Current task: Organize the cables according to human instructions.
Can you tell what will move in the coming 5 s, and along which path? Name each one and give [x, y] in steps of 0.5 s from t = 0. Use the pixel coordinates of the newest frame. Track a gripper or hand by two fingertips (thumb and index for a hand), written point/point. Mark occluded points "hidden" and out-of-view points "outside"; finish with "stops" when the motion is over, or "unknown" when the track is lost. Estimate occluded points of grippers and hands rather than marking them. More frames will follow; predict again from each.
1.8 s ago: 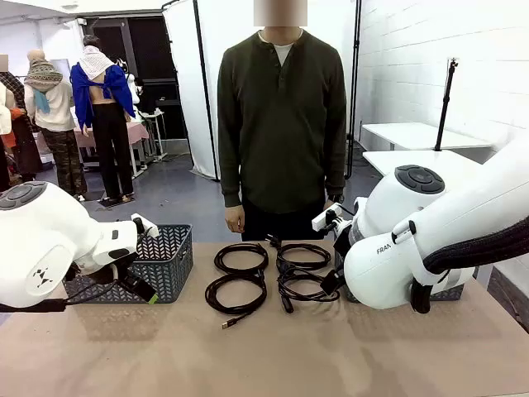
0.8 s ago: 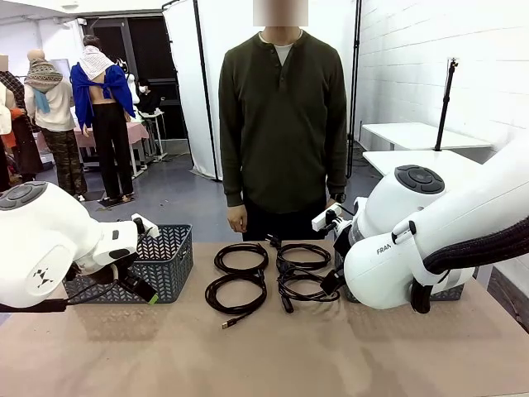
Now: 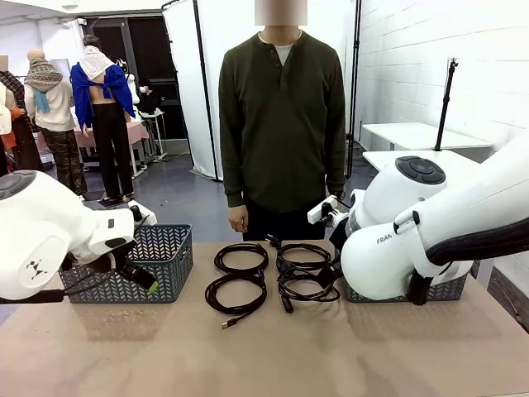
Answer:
hand on the left: [246, 228]/[243, 232] [246, 228]/[243, 232] [246, 228]/[243, 232] [246, 228]/[243, 232] [246, 228]/[243, 232] [248, 229]/[245, 232] [255, 227]/[253, 230] [261, 226]/[259, 230] [256, 229]/[253, 232] [244, 230]/[242, 234] [239, 230]/[237, 233]
hand on the right: [326, 223]/[329, 227] [327, 224]/[330, 228] [327, 224]/[331, 228] [327, 224]/[330, 228] [332, 221]/[337, 224] [356, 211]/[366, 216] [367, 209]/[381, 218] stops
robot's left gripper: [154, 288]/[128, 272] [147, 263]/[126, 244] [133, 245]/[120, 224] [131, 240]/[118, 220] stops
robot's right gripper: [349, 267]/[322, 286] [354, 237]/[331, 254] [368, 225]/[349, 241] stops

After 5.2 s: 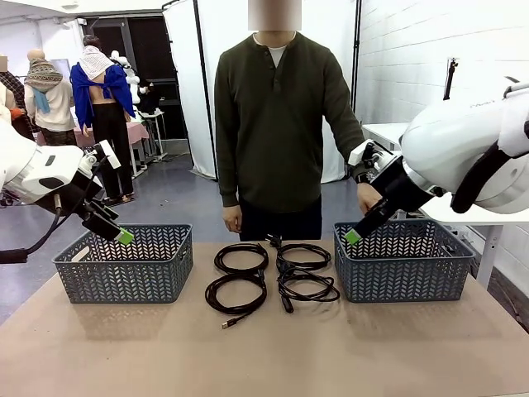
robot's right gripper: [368, 224]/[349, 241] [343, 224]/[318, 235] [319, 234]/[291, 244] [312, 244]/[283, 254] [313, 239]/[283, 249] [309, 246]/[278, 253] [312, 256]/[278, 261] [304, 268]/[270, 270] [302, 272]/[268, 274] [302, 273]/[269, 274] [303, 280]/[270, 280]

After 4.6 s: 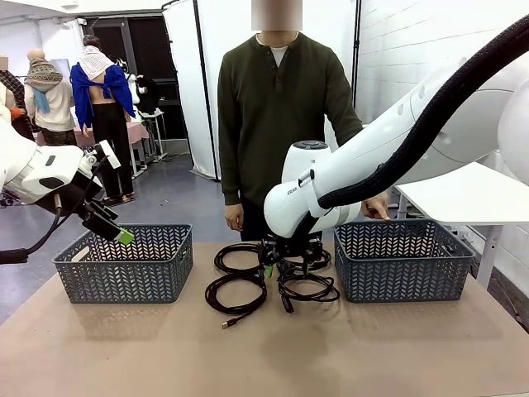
coiled black power cable: [308, 288] [308, 288] [308, 288] [308, 288] [308, 288] [308, 288] [310, 288] [308, 286] [298, 269] [297, 242] [309, 228]
hand on the right: [369, 216]/[388, 219] [369, 216]/[388, 219] [369, 216]/[388, 219] [369, 216]/[388, 219] [369, 216]/[388, 219] [369, 216]/[388, 219] [369, 216]/[388, 219] [369, 216]/[388, 219] [368, 215]/[388, 219] [362, 214]/[383, 219] [339, 218]/[351, 223]
robot's right gripper: [303, 274]/[269, 275] [303, 281]/[270, 281] [303, 284]/[270, 284] [305, 284]/[272, 285] [308, 287]/[275, 289] [306, 289]/[275, 291] [292, 293]/[279, 294] [285, 294]/[280, 294] [279, 273]/[274, 273] [274, 248]/[269, 250] [305, 233]/[303, 236]

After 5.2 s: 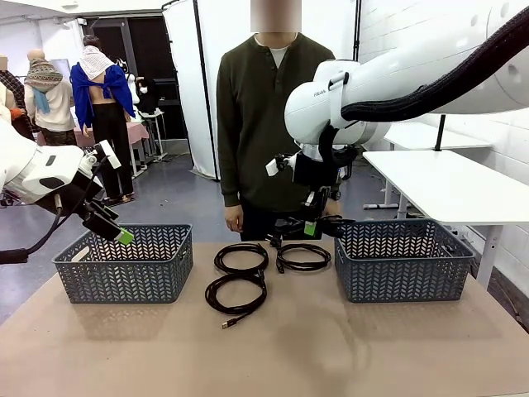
coiled black power cable: [316, 226] [311, 229] [346, 217] [379, 207] [393, 213] [393, 224] [392, 230] [393, 248] [396, 271] [396, 275] [396, 275]
robot's right gripper: [311, 232]/[309, 234] [307, 233]/[305, 236] [331, 219]/[330, 222] [382, 211]/[381, 214] [398, 218]/[399, 221] [400, 228]/[401, 231] [398, 234]/[399, 237] [396, 234]/[398, 238] [396, 223]/[402, 236] [395, 216]/[402, 231] [395, 216]/[402, 231]

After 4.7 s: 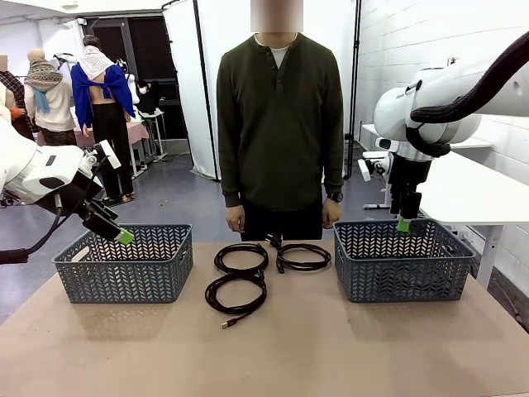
hand on the left: [243, 229]/[241, 232] [242, 229]/[240, 232] [241, 228]/[239, 232] [242, 228]/[240, 232] [243, 228]/[241, 232] [246, 228]/[243, 232] [250, 228]/[248, 232] [259, 225]/[256, 228] [263, 226]/[260, 229] [258, 226]/[255, 230] [247, 226]/[244, 229]
hand on the right: [325, 224]/[328, 227] [324, 224]/[328, 227] [324, 224]/[327, 227] [325, 224]/[328, 227] [326, 224]/[330, 228] [341, 218]/[349, 222] [373, 213]/[388, 217] stops
robot's right gripper: [395, 216]/[402, 231] [395, 216]/[402, 231] [383, 211]/[383, 225] [364, 205]/[355, 218] [348, 226]/[335, 244] [342, 236]/[328, 256] [343, 234]/[330, 253] [343, 234]/[330, 253] [343, 234]/[330, 253] [343, 234]/[330, 253] [331, 218]/[311, 232]

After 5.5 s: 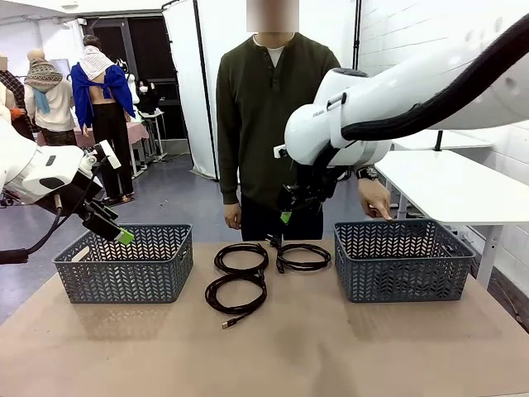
robot's right gripper: [313, 213]/[285, 221] [310, 220]/[282, 227] [309, 222]/[281, 228] [309, 221]/[280, 227] [302, 230]/[273, 231] [303, 240]/[274, 242] [303, 248]/[275, 249] [303, 249]/[274, 249] [303, 249]/[274, 250] [301, 252]/[273, 252] [301, 254]/[272, 254]

